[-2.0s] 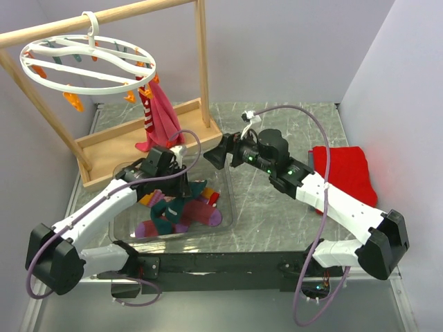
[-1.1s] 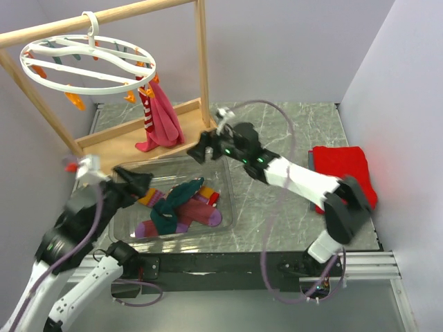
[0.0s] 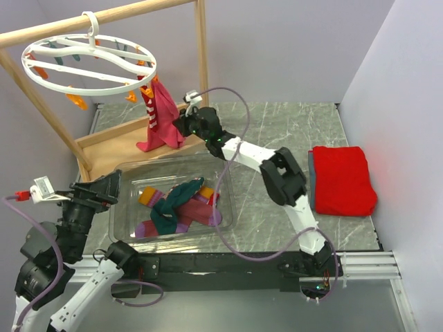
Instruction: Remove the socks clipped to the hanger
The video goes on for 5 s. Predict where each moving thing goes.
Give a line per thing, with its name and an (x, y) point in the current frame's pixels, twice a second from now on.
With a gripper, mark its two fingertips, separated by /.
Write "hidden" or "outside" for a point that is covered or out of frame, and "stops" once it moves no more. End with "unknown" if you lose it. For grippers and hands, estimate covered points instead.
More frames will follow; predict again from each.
red and white striped sock: (151, 106) (157, 91) (163, 95) (164, 98) (163, 102) (160, 104) (159, 107) (160, 110) (157, 112) (158, 115) (169, 118)
pink cloth: (163, 121) (185, 113) (170, 132) (161, 139) (152, 138) (136, 138) (128, 139) (126, 141) (126, 141) (128, 143) (136, 145)
robot's left gripper: (105, 176)/(119, 169) (121, 181)/(132, 172) (133, 182)/(144, 177) (154, 174)/(170, 170) (143, 155)/(143, 155) (101, 149)/(101, 149) (85, 151)/(85, 151) (88, 148)/(88, 148) (91, 147)/(91, 147) (94, 147)/(95, 146) (102, 151)/(111, 141)
robot's right gripper: (174, 122)/(174, 122) (191, 110)/(192, 110) (167, 144)/(167, 143) (154, 143)/(155, 143) (151, 153)/(166, 141) (174, 133)/(193, 121) (172, 126)/(189, 115) (165, 108)/(177, 96) (155, 110)/(161, 99) (155, 115)/(155, 115) (170, 119)/(170, 119)

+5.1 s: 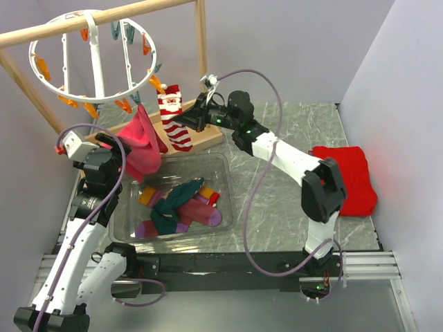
red and white striped sock: (174, 118) (185, 124) (187, 127) (186, 130) (183, 130) (184, 125) (184, 128) (183, 127) (186, 130) (195, 154) (204, 182)
white round clip hanger: (93, 56) (107, 53) (109, 54) (108, 53) (107, 53) (105, 53) (104, 53) (103, 54) (102, 52) (102, 51) (91, 53)
robot's left gripper: (105, 154)/(118, 138) (122, 155)/(140, 141) (135, 136)/(150, 131) (142, 114)/(150, 99) (144, 105)/(150, 87) (141, 93)/(152, 78) (149, 99)/(164, 86) (142, 96)/(155, 83) (150, 89)/(153, 87) (151, 90)/(164, 81) (166, 90)/(190, 81)
robot's right gripper: (174, 118)/(174, 118) (189, 122)/(189, 122) (192, 124)/(192, 124) (189, 129)/(189, 129) (186, 132)/(186, 132) (188, 125)/(188, 125) (189, 127)/(189, 127) (189, 126)/(189, 126) (189, 129)/(189, 129) (196, 152)/(196, 152) (201, 174)/(201, 174)

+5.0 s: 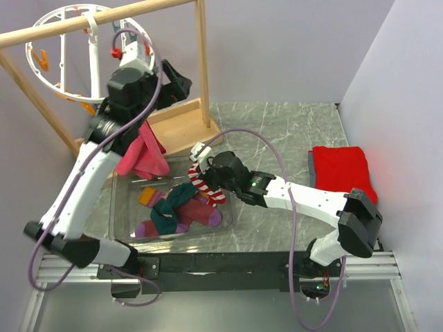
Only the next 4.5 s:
red and white striped sock: (205, 185) (182, 187) (183, 186) (187, 187) stops
pink cloth: (143, 150) (142, 149) (144, 147) (145, 145) (138, 134) (158, 112) (161, 122) (157, 135) stops
robot's left gripper: (165, 90)/(189, 82) (122, 107)/(143, 101) (122, 159)/(145, 148) (134, 164)/(155, 152) (141, 147)/(150, 141) (153, 116)/(164, 110) (152, 131)/(172, 121) (161, 151)/(178, 142) (164, 158)/(178, 154) (179, 194)/(180, 200)
robot's right gripper: (201, 175)/(201, 175) (172, 189)/(174, 185) (181, 204)/(195, 182) (205, 199)/(221, 181) (208, 200)/(223, 180) (207, 201)/(222, 181) (207, 201)/(222, 183) (217, 196)/(235, 186) (227, 203)/(243, 198) (249, 201)/(255, 201)

